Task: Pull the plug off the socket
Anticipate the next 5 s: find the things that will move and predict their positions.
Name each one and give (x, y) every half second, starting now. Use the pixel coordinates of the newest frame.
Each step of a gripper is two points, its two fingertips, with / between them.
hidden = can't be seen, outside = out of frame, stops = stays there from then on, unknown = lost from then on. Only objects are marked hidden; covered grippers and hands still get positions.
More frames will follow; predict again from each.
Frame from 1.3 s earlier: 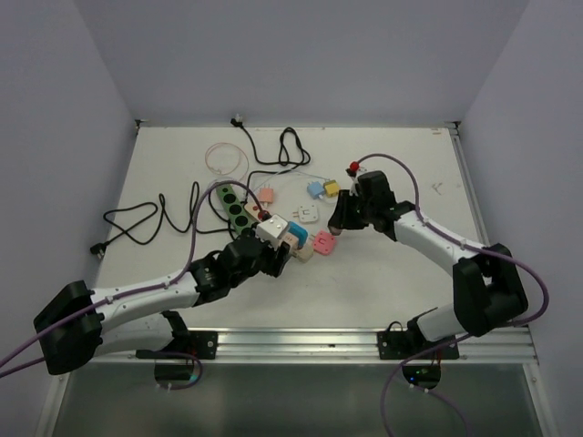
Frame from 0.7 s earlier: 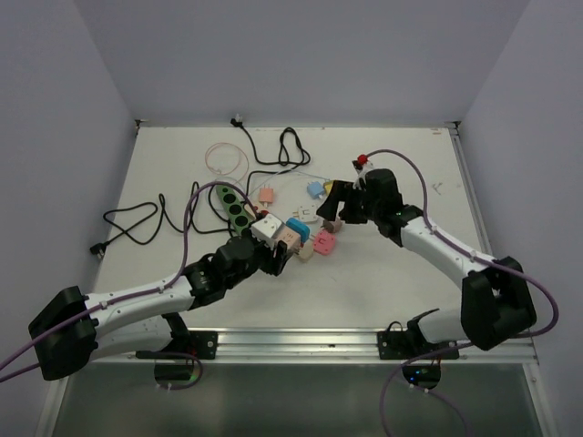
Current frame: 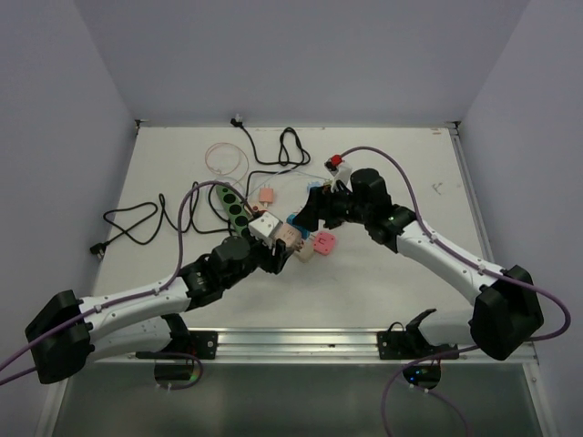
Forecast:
blue square plug adapter: (298, 226) (299, 223) (300, 221) (302, 214) (305, 205) (313, 194) (329, 198) (323, 238) stops
peach cube socket: (288, 237) (285, 234) (282, 231) (283, 227) (283, 226) (278, 234) (281, 247) (284, 261) (280, 273) stops
pink square plug adapter: (323, 242) (323, 242) (323, 242) (323, 242) (323, 242) (323, 242) (326, 243) (342, 251) (363, 266) stops
robot's left gripper: (277, 236)/(293, 248) (274, 232)/(290, 244) (272, 233)/(288, 245) (275, 223)/(291, 236) (275, 224)/(290, 237) (269, 233)/(284, 246) (273, 249)/(288, 259) (274, 258)/(290, 266) (268, 256)/(294, 267) (251, 215)/(283, 220) (147, 199)/(186, 189)
robot's right gripper: (294, 221)/(312, 214) (302, 219)/(315, 215) (307, 211)/(322, 211) (301, 206)/(313, 210) (303, 202)/(305, 203) (323, 178)/(325, 180) (329, 203)/(332, 204) (320, 230)/(330, 235) (336, 207)/(359, 213) (406, 173)/(442, 182) (464, 206)/(508, 216)

